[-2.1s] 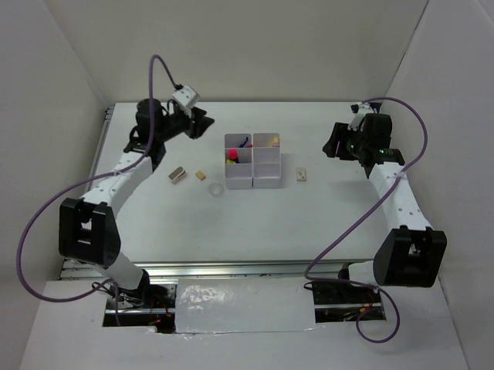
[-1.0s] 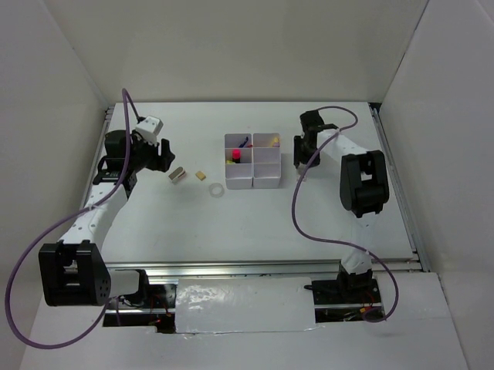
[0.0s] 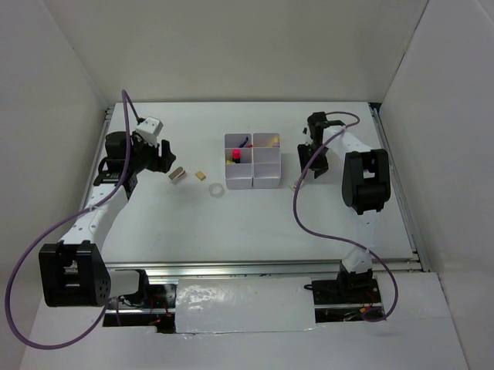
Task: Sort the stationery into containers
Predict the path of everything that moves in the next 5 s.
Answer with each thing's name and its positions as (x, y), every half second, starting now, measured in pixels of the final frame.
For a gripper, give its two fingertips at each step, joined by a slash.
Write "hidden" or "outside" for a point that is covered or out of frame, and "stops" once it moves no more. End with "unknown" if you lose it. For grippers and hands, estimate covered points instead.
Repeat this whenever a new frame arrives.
small white staple box: (297, 185) (297, 185) (296, 185) (296, 185) (296, 185) (296, 185) (296, 185) (297, 184) (299, 177) (294, 130) hidden
robot's left gripper: (158, 150)/(175, 156) (157, 152)/(174, 158) (157, 154)/(174, 160) (158, 154)/(174, 160) (158, 154)/(174, 160) (158, 154)/(174, 160) (157, 158)/(173, 164) (155, 160)/(171, 166) stops
robot's right gripper: (304, 178)/(315, 177) (297, 175)/(311, 175) (291, 188)/(307, 182) (291, 186)/(307, 179) (292, 186)/(306, 181) (293, 185)/(306, 184) (292, 175)/(306, 181) (292, 179)/(304, 186) (298, 178)/(305, 181) (295, 122)/(303, 123) (261, 136)/(269, 135)

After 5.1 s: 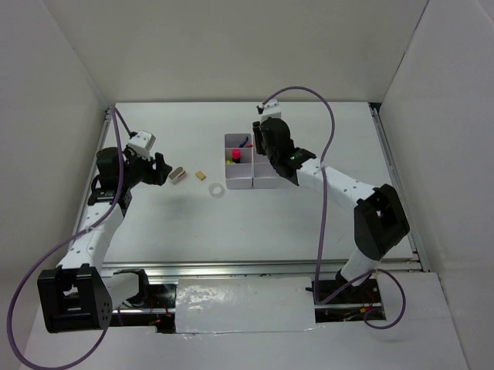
pink and white mini stapler: (178, 175) (178, 175) (178, 175) (178, 175) (178, 175) (192, 169) (221, 157) (250, 144) (261, 148) (266, 158) (268, 162)
robot's left gripper: (154, 161)/(171, 167) (154, 164)/(171, 169) (156, 166)/(172, 172) (164, 160)/(177, 168) (177, 165)/(188, 173) (178, 168)/(183, 173) (185, 157)/(190, 162) (245, 131)/(248, 139) (270, 143)/(273, 150) (270, 146)/(273, 155) (245, 133)/(253, 144)
robot's right gripper: (260, 137)/(268, 135) (260, 142)/(267, 140) (254, 145)/(272, 141) (285, 129)/(304, 128) (297, 139)/(315, 140) (302, 142)/(320, 144) (307, 145)/(324, 147) (313, 148)/(330, 151) stops

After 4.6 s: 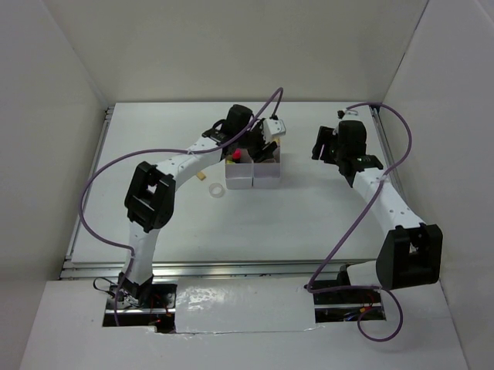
clear tape roll: (216, 190) (216, 190) (216, 190) (215, 189) (215, 189) (214, 189) (212, 187) (209, 184) (205, 179) hidden hidden
robot's left gripper: (269, 143)/(274, 157) (216, 134)/(224, 143) (202, 180)/(212, 184) (206, 186)/(214, 187) (206, 186)/(213, 187) (206, 186)/(209, 186) (207, 186)/(210, 186) (208, 186)/(208, 187) (199, 164)/(199, 164) (225, 150)/(225, 150) (233, 154)/(233, 154)

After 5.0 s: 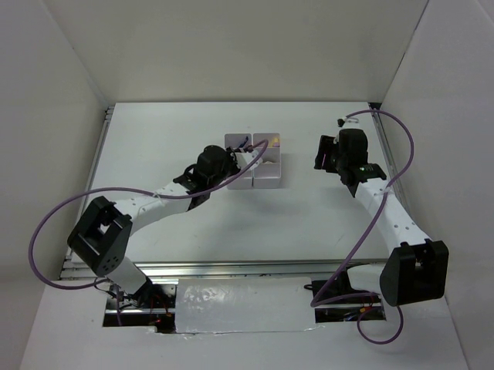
small yellow eraser: hidden (201, 176) hidden hidden hidden hidden hidden hidden hidden hidden (272, 177)
robot's left gripper: (233, 154)/(233, 154) (200, 132)/(211, 141) (192, 160)/(203, 166) (195, 168)/(207, 175) (196, 172)/(204, 177) (198, 148)/(204, 154) (251, 162)/(254, 171) (262, 159)/(265, 167) (261, 161)/(265, 171) (260, 155)/(267, 170) (153, 144)/(177, 149)
robot's right gripper: (316, 159)/(333, 161) (316, 160)/(333, 162) (315, 161)/(333, 163) (316, 162)/(333, 164) (316, 162)/(334, 164) (316, 163)/(333, 165) (316, 166)/(333, 168) (316, 166)/(334, 168) (316, 166)/(334, 168) (315, 164)/(334, 166) (322, 167)/(347, 166)

